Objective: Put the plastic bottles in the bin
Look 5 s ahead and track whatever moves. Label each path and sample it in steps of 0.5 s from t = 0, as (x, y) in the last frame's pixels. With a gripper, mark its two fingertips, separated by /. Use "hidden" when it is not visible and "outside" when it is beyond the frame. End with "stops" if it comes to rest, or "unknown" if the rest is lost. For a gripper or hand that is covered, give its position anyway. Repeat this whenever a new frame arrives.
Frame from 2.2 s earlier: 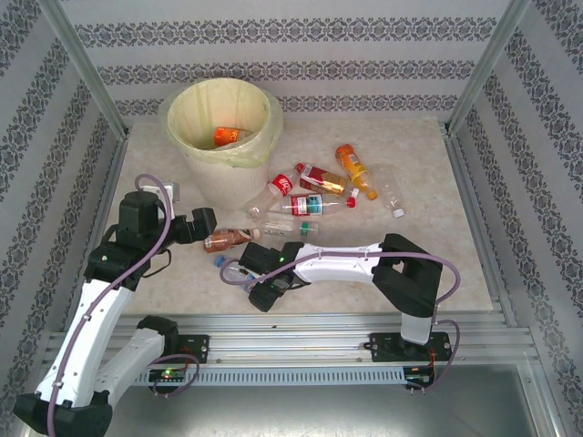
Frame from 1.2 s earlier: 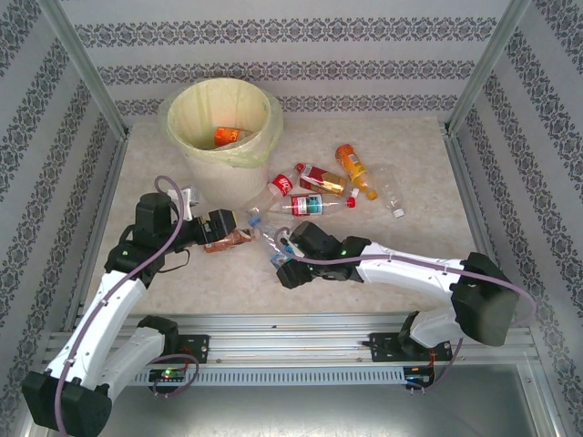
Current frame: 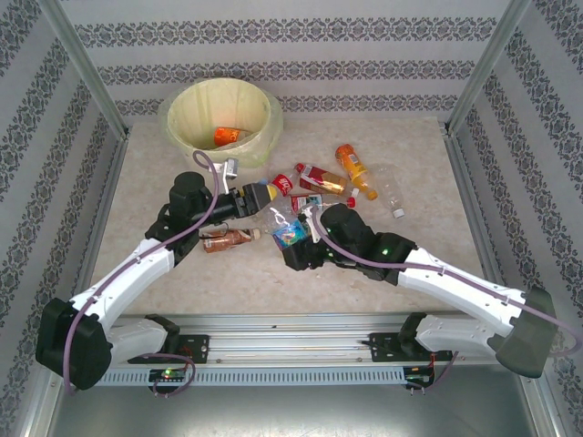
clear bottle with blue cap: (283, 222) (283, 222) (284, 218) (281, 195) (257, 152) (233, 109) (220, 101) (215, 96) (209, 111) (206, 126) (205, 130)
robot's left gripper: (264, 195)/(275, 192) (265, 186)/(271, 184) (265, 183)/(269, 182) (264, 157)/(269, 156) (255, 115)/(263, 115) (201, 60)/(211, 57) (188, 61)/(198, 58) (188, 56)/(198, 54) (188, 66)/(198, 66) (190, 93)/(207, 93) (176, 75)/(206, 73)
robot's right gripper: (284, 252)/(299, 243) (284, 253)/(300, 244) (282, 253)/(301, 241) (301, 243)/(327, 226) (332, 226)/(361, 208) (334, 218)/(366, 200) (331, 218)/(364, 201) (331, 218)/(363, 202) (330, 217)/(364, 201) (325, 217)/(359, 201) (314, 222)/(346, 205)

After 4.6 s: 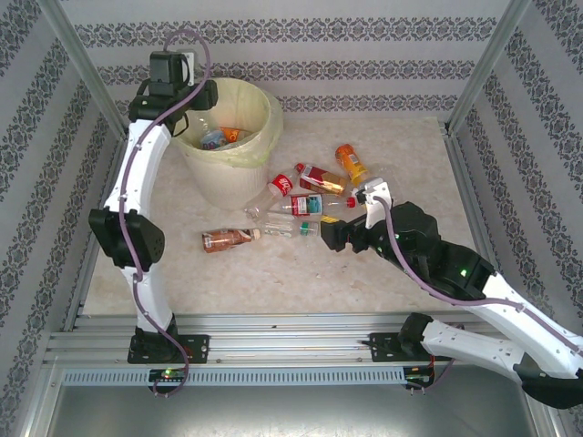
clear bottle with green band: (288, 228) (288, 228) (288, 228) (288, 228) (285, 230) (280, 233) (276, 236) (274, 237) (273, 237) (276, 236) (284, 230)
robot's left gripper: (186, 90)/(209, 90) (174, 88)/(206, 85) (196, 176)/(223, 172) (211, 208)/(233, 200) (221, 214)/(242, 207) (228, 217)/(249, 211) (227, 218)/(248, 213) (227, 219)/(248, 213) (225, 222)/(247, 216) (227, 226)/(247, 219) (250, 230)/(267, 220)
robot's right gripper: (324, 217)/(358, 201) (304, 228)/(335, 210) (290, 241)/(317, 222) (288, 247)/(310, 225) (293, 246)/(313, 225) (294, 243)/(310, 226) (294, 243)/(304, 232) (291, 247)/(304, 232) (289, 257)/(299, 244) (291, 259)/(300, 252) (289, 254)/(299, 248)

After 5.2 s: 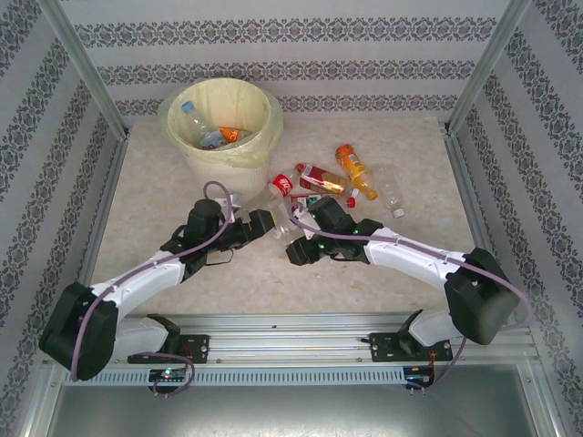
clear bottle with green band: (287, 228) (287, 227) (287, 225) (282, 211) (270, 170) (241, 120) (238, 98) (233, 85) (228, 82) (223, 88) (217, 109)
robot's left gripper: (259, 231)/(276, 220) (271, 222)/(284, 214) (273, 219)/(282, 213) (266, 205)/(276, 201) (249, 154)/(262, 149) (212, 114)/(222, 102) (220, 101)/(225, 86) (210, 81)/(213, 65) (198, 76)/(208, 63) (200, 76)/(215, 69) (199, 94)/(216, 90)
robot's right gripper: (289, 254)/(298, 249) (290, 257)/(299, 252) (289, 256)/(299, 250) (287, 253)/(309, 238) (308, 219)/(331, 197) (315, 211)/(340, 190) (305, 202)/(332, 179) (312, 204)/(338, 180) (307, 205)/(334, 181) stops

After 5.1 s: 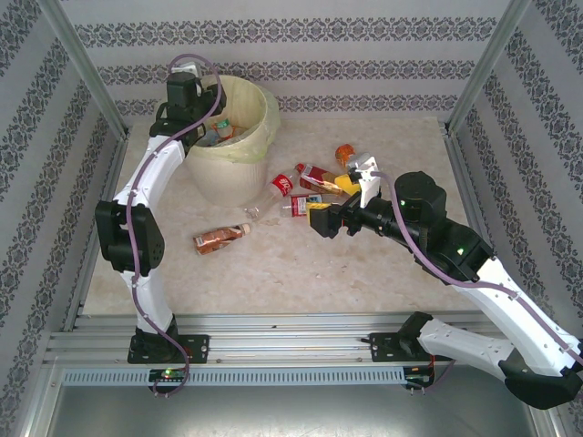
clear bottle with green band: (216, 113) (221, 124) (224, 126) (227, 129) stops
water bottle with red cap and red-teal label: (314, 205) (314, 205) (314, 205) (314, 205) (313, 206) (309, 210) (304, 215) (301, 220) (298, 227) (298, 230) (304, 228)
robot's left gripper: (198, 95)/(216, 91) (191, 93)/(216, 86) (185, 88)/(214, 81) (218, 164)/(246, 161) (244, 185)/(269, 183) (255, 189)/(280, 187) (255, 189)/(280, 186) (254, 196)/(279, 193) (251, 196)/(276, 194) (247, 197)/(272, 196) (246, 198)/(272, 197)
robot's right gripper: (307, 205)/(334, 183) (310, 205)/(338, 185) (310, 199)/(341, 184) (305, 206)/(334, 194) (313, 205)/(339, 199) (311, 208)/(335, 197) (308, 215)/(330, 202) (303, 231)/(325, 217) (303, 249)/(323, 236) (301, 262)/(320, 252) (312, 265)/(329, 259)

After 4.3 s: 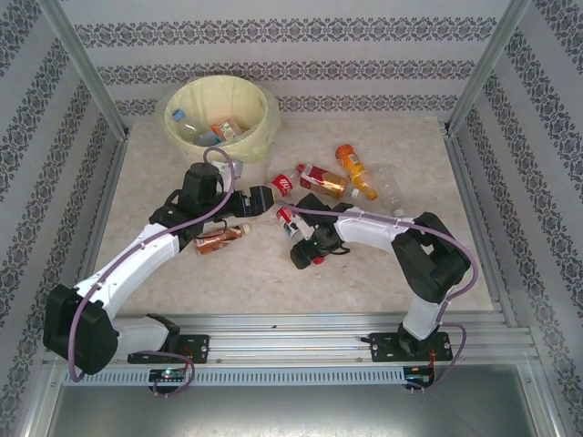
water bottle with red cap and red-teal label: (296, 230) (302, 228) (307, 226) (310, 221) (303, 203) (299, 201) (296, 197) (286, 167) (267, 107) (230, 74) (228, 81)
robot's left gripper: (248, 198)/(273, 196) (246, 198)/(272, 197) (248, 200)/(272, 198) (255, 203)/(277, 199) (271, 197)/(288, 188) (285, 187)/(297, 178) (288, 185)/(296, 179) (283, 152)/(294, 150) (260, 84)/(278, 83) (203, 47)/(223, 42) (204, 56)/(224, 50)
robot's right gripper: (300, 262)/(320, 250) (307, 263)/(325, 255) (315, 263)/(330, 258) (323, 258)/(332, 255) (313, 247)/(322, 245) (306, 246)/(314, 243) (301, 248)/(317, 241) (312, 228)/(337, 213) (331, 196)/(359, 179) (332, 199)/(361, 183) (330, 200)/(360, 185)

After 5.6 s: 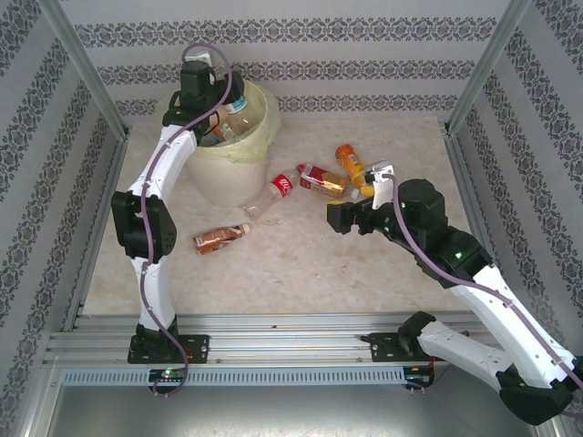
robot's left gripper: (213, 84)/(234, 78) (206, 79)/(235, 70) (193, 87)/(225, 80) (221, 143)/(251, 144) (251, 182)/(276, 188) (264, 195)/(287, 201) (269, 194)/(291, 199) (270, 195)/(293, 200) (274, 195)/(295, 200) (274, 196)/(296, 200) (279, 196)/(301, 198)
robot's right gripper: (329, 203)/(360, 191) (331, 203)/(364, 193) (333, 199)/(365, 194) (331, 189)/(361, 189) (330, 193)/(358, 186) (331, 194)/(356, 185) (330, 200)/(353, 191) (334, 199)/(357, 188) (327, 207)/(345, 197) (333, 207)/(344, 202) (340, 205)/(349, 202)

